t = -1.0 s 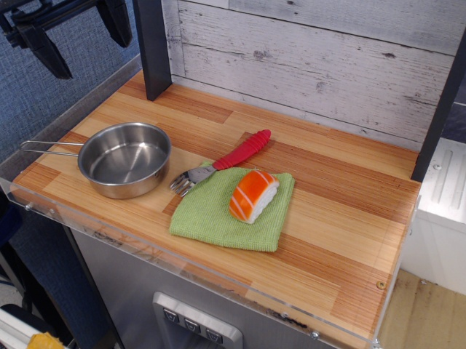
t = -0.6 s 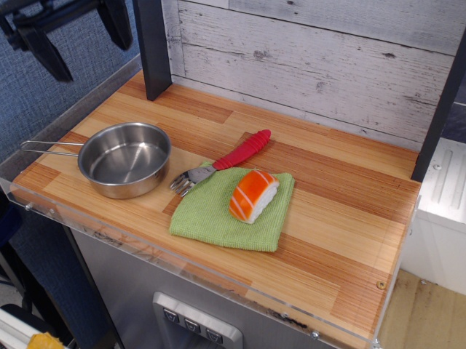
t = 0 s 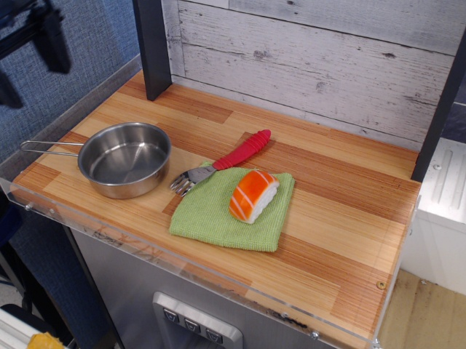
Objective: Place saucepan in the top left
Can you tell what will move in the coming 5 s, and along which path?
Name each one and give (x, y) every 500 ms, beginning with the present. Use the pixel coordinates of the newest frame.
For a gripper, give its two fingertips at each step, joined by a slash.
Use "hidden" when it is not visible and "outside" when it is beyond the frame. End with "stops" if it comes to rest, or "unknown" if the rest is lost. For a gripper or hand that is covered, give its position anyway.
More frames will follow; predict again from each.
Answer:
steel saucepan: (122, 159) (123, 159) (125, 157) (126, 155) (127, 154) (125, 145) (119, 97) (196, 92) (278, 115) (305, 142) (317, 141)
black robot gripper: (16, 106)/(63, 72) (11, 154)/(52, 118) (46, 169)/(78, 141) (80, 185)/(103, 165) (100, 193)/(115, 179) (97, 181)/(106, 171) (85, 136)/(95, 124) (160, 130)/(170, 120) (237, 146)/(248, 136) (266, 172)/(277, 161) (281, 171)/(292, 160)

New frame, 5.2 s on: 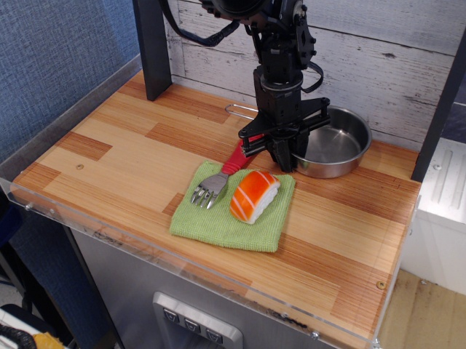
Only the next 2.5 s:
green cloth: (233, 207) (227, 209) (222, 208) stops
toy salmon sushi: (254, 196) (249, 199) (241, 201) stops
black robot gripper: (287, 171)/(298, 160) (273, 170)/(307, 152) (260, 135)/(304, 111) (217, 92)/(267, 61) (153, 43)/(206, 7) (149, 43)/(202, 6)

